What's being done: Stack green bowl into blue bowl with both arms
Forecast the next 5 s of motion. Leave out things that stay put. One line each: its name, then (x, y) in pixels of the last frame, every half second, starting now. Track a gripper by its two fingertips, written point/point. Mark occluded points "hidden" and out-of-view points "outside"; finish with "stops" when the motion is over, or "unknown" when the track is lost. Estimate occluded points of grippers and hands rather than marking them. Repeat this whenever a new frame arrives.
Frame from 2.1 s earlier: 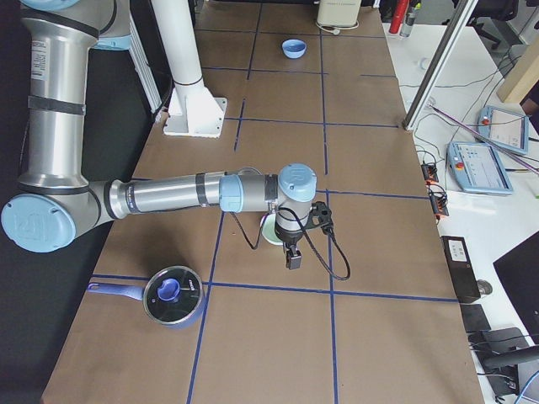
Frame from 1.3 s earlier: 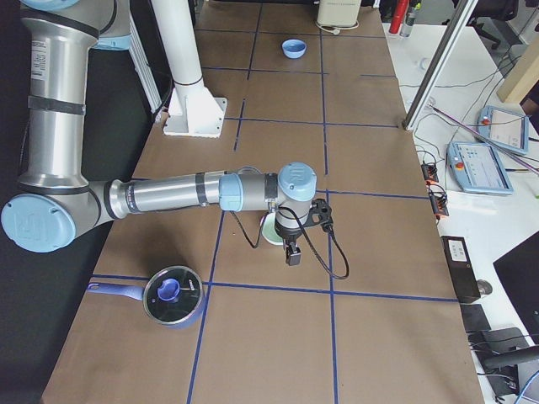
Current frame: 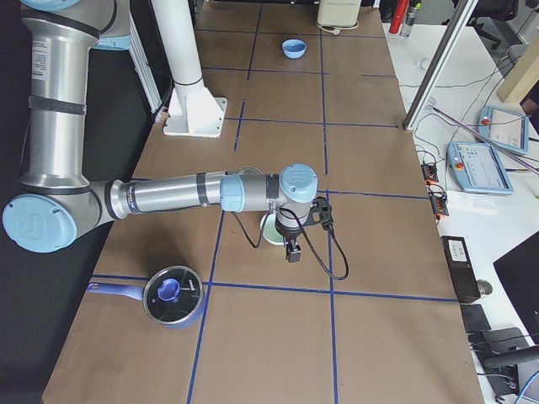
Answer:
blue bowl: (294, 49) (294, 49) (294, 49) (295, 57) (298, 74) (297, 92) (285, 111) (282, 114) stops
robot's left gripper: (294, 5)/(291, 11) (292, 28)/(292, 33) (293, 40)/(292, 46) (294, 48)/(293, 52) (303, 61)/(303, 61) (292, 94)/(292, 95) (281, 111)/(281, 111) (280, 112)/(280, 112) (280, 111)/(280, 111) (282, 100)/(284, 103) (281, 84)/(283, 86)

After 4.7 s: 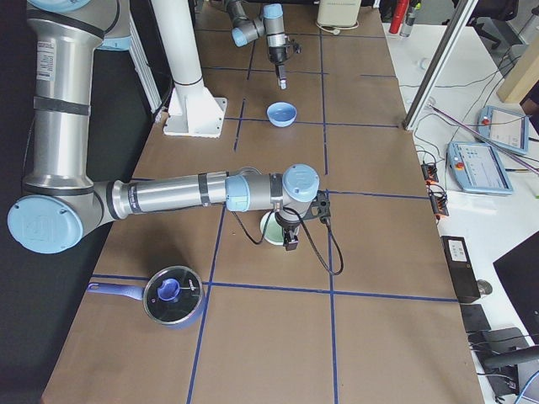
green bowl: (277, 229) hidden hidden hidden (278, 126) (279, 112) (281, 91) (281, 94) (283, 99) (284, 105) (283, 112)
robot's left gripper: (281, 89)/(284, 92) (280, 83)/(283, 85) (280, 83)/(282, 86) (280, 82)/(283, 84) (287, 65)/(289, 65) (289, 61)/(292, 59) stops
robot's right gripper: (280, 218)/(286, 245) (286, 230)/(290, 255) (284, 231)/(284, 254) (280, 233)/(280, 238) (277, 177)/(277, 179) (281, 119)/(280, 121) (277, 106)/(276, 108) (277, 109)/(277, 110) (279, 112)/(279, 113) (280, 114)/(279, 116) (280, 112)/(278, 119)

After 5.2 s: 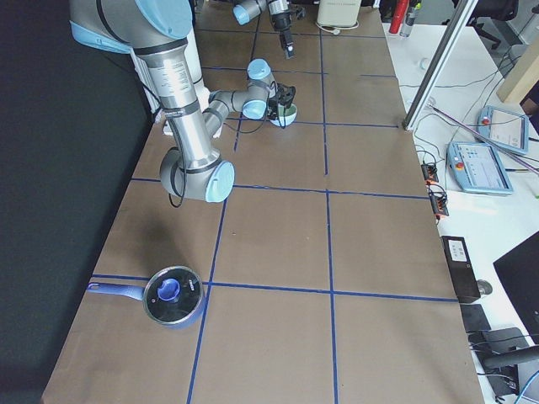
robot's left gripper: (289, 61)/(292, 60) (290, 61)/(293, 60) (293, 56)/(294, 58) (298, 35)/(294, 41) (305, 6)/(299, 13) outside/(296, 3) outside/(290, 4) stops
robot's right gripper: (282, 108)/(277, 119) (285, 114)/(278, 131) (294, 162)/(292, 182) (304, 226)/(307, 252) (298, 262)/(306, 290) (304, 261)/(314, 290) (303, 258)/(313, 287) (295, 248)/(305, 276) (274, 249)/(282, 276) (272, 246)/(279, 274) (273, 244)/(281, 272)

